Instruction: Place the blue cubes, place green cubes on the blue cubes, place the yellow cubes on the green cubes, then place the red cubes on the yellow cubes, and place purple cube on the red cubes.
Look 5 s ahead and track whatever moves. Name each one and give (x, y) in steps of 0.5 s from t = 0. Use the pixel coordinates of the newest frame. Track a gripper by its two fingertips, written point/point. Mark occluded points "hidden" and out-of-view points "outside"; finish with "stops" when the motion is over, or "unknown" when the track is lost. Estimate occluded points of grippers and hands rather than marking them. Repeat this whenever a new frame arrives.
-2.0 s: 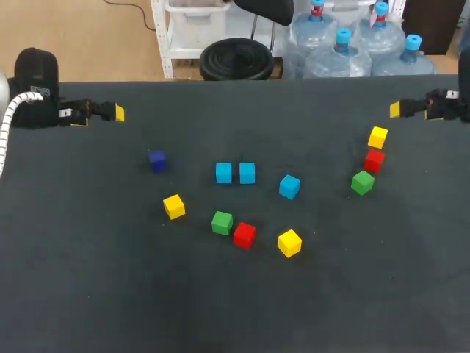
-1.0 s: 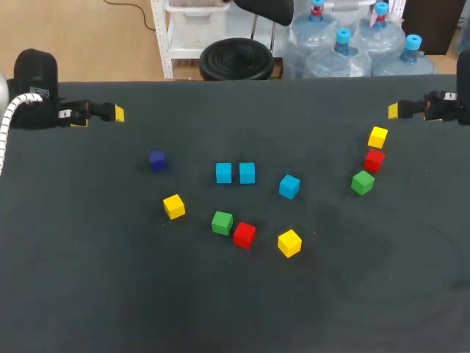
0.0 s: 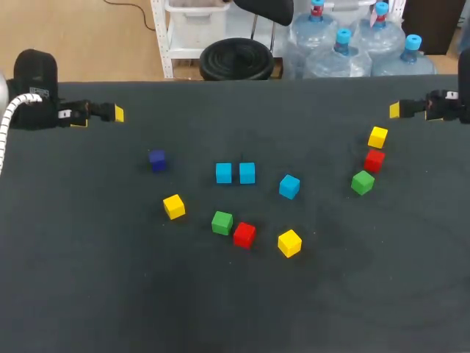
robot's right gripper: (393, 114)/(427, 116) (394, 114)/(427, 116) (394, 114)/(427, 116) (385, 120)/(418, 117) (364, 131)/(395, 118) (341, 155)/(364, 131) (321, 177)/(342, 148) (302, 193)/(321, 160) (294, 201)/(316, 169) (288, 206)/(312, 174) (291, 193)/(303, 177)

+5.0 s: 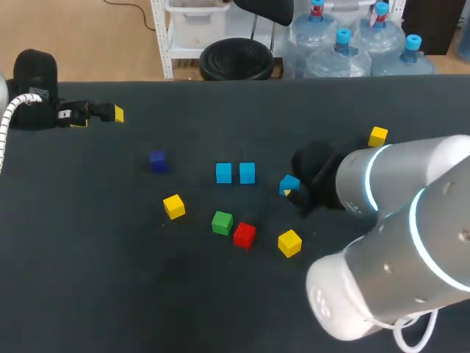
robot's right gripper: (291, 193)/(303, 177) (300, 185)/(300, 185) (301, 181)/(301, 181) (313, 171)/(313, 171) (317, 164)/(317, 164) (310, 169)/(310, 165) (302, 192)/(311, 159) (295, 197)/(312, 158) (290, 199)/(309, 164) (286, 196)/(306, 164) (283, 197)/(302, 167)

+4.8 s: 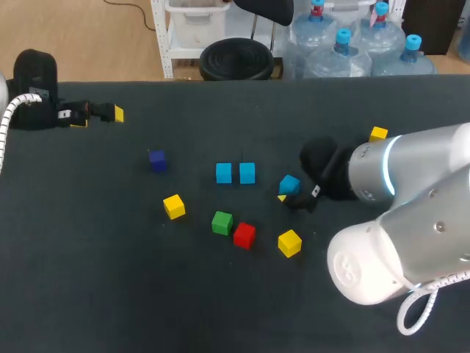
light blue cube: (289, 187) (292, 183) (296, 184) (293, 182) (293, 174) (291, 165) (281, 168) (275, 169) (273, 169) stops
robot's right gripper: (284, 198)/(304, 166) (288, 190)/(298, 175) (296, 192)/(303, 181) (291, 192)/(297, 180) (293, 181)/(296, 168) (291, 170)/(294, 158) (280, 175)/(281, 163) (275, 174)/(274, 163) (273, 174)/(272, 163) (270, 179)/(270, 168) (271, 178)/(271, 167)

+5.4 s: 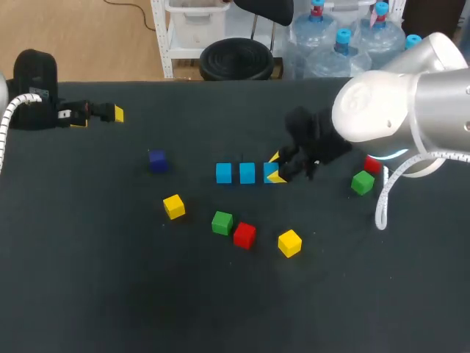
robot's right gripper: (271, 178)/(271, 167) (271, 178)/(271, 167) (269, 179)/(270, 168) (269, 184)/(270, 163) (270, 180)/(270, 166) (269, 179)/(269, 165) (270, 183)/(271, 161) (282, 176)/(285, 145) (306, 168)/(312, 135) (345, 169)/(354, 135) (353, 184)/(372, 154)

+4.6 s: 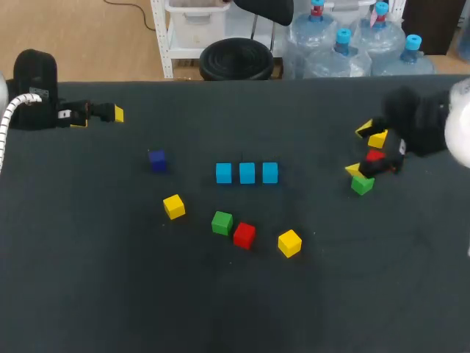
green cube: (363, 182) (363, 182) (363, 182) (363, 182) (362, 183) (358, 184) (347, 182) (339, 181) stops
robot's right gripper: (351, 170)/(361, 136) (352, 189)/(373, 159) (356, 197)/(383, 171) (357, 199)/(384, 175) (357, 196)/(377, 178) (363, 191)/(371, 184) (353, 190)/(360, 181) (342, 188)/(344, 176) (342, 183)/(352, 152) (349, 178)/(363, 151) (339, 191)/(357, 165)

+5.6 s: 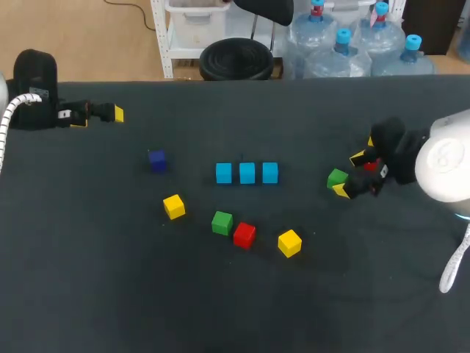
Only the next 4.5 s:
green cube: (338, 181) (338, 181) (333, 176) (316, 164) (297, 155) (271, 161) (260, 162) stops
robot's right gripper: (338, 190)/(354, 163) (338, 185)/(345, 173) (336, 180)/(341, 170) (331, 161)/(332, 150) (299, 158)/(300, 147) (273, 165)/(273, 153) (263, 165)/(263, 154) stops

